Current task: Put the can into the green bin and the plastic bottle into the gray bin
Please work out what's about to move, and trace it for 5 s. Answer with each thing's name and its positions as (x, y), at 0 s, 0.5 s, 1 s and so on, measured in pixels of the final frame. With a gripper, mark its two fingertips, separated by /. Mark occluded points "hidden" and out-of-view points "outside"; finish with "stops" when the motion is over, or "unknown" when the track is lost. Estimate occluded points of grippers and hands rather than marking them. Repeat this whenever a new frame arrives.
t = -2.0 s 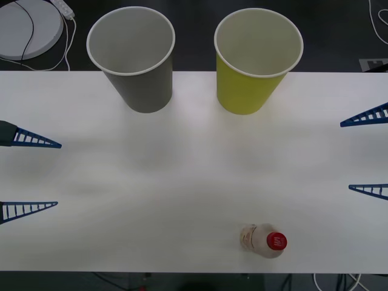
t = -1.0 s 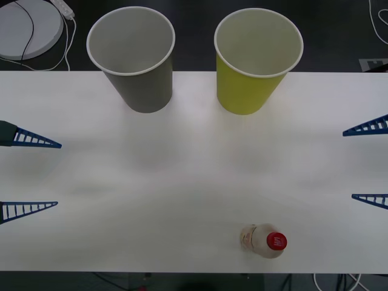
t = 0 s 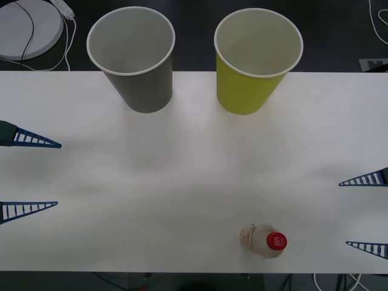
robot's right gripper: (348, 245)/(341, 191) (334, 268)/(325, 214) (318, 267)/(313, 216) (301, 268)/(297, 218) (282, 271)/(278, 221) (270, 271)/(266, 221) (262, 272)/(258, 221) (256, 269)/(253, 218) (250, 268)/(247, 218) (248, 256)/(247, 229) (248, 248)/(248, 235)

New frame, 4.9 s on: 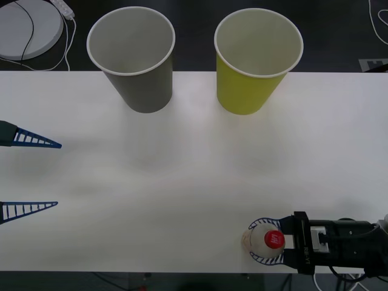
clear plastic bottle with red cap: (263, 240) (271, 230) (283, 213) (299, 187) (308, 161) (305, 150) (293, 135) (275, 108) (247, 74) (215, 45) (191, 15)
robot's right gripper: (248, 249)/(248, 235) (256, 239)/(255, 226) (268, 220)/(269, 206) (279, 187)/(281, 174) (299, 157)/(301, 145) (286, 151)/(290, 137) (264, 141)/(270, 127) (252, 117)/(257, 104) (222, 85)/(227, 73) (190, 51)/(197, 41) (167, 16)/(175, 7)

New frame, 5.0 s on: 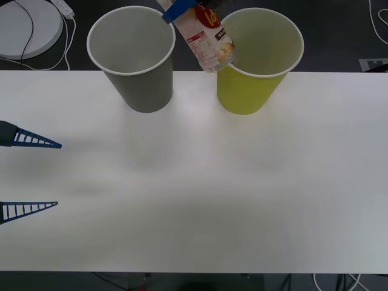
clear plastic bottle with red cap: (191, 15) (173, 9) (156, 4) (141, 0) (130, 0) (127, 9) (136, 45) (145, 79) (145, 80) (146, 79) (147, 77)
robot's right gripper: (167, 16)/(175, 7) (151, 3)/outside outside outside outside (106, 1)/outside (90, 8)/outside (91, 9)/outside (97, 5)/outside (123, 6)/outside (149, 21)/outside

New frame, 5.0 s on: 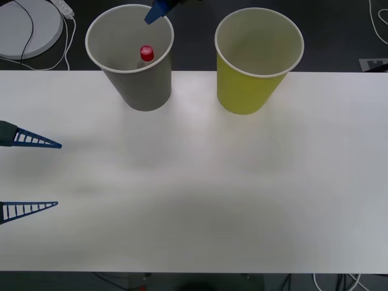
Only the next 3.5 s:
robot's right gripper: (149, 21)/outside (178, 44)/(200, 10) (212, 74)/(229, 34) (242, 107)/(256, 63) (270, 137)/(278, 89) (303, 159)/(306, 108) (336, 173)/(330, 120) (352, 187)/(344, 132)

